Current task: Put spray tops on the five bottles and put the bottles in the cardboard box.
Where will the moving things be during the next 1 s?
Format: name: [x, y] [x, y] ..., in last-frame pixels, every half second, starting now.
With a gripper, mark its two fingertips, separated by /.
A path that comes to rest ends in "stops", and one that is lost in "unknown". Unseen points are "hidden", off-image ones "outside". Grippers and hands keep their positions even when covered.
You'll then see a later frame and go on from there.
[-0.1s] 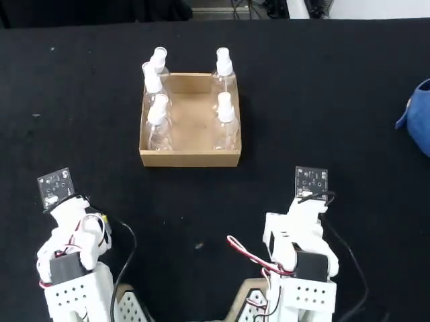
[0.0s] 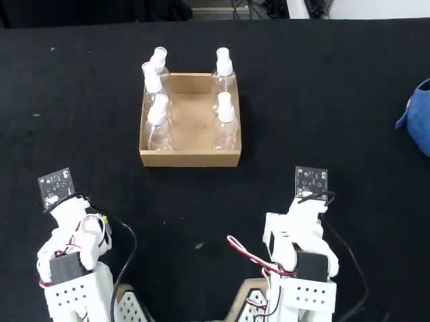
left gripper: [83, 221]/[78, 223] [101, 216]/[96, 217] [112, 215]/[107, 215]

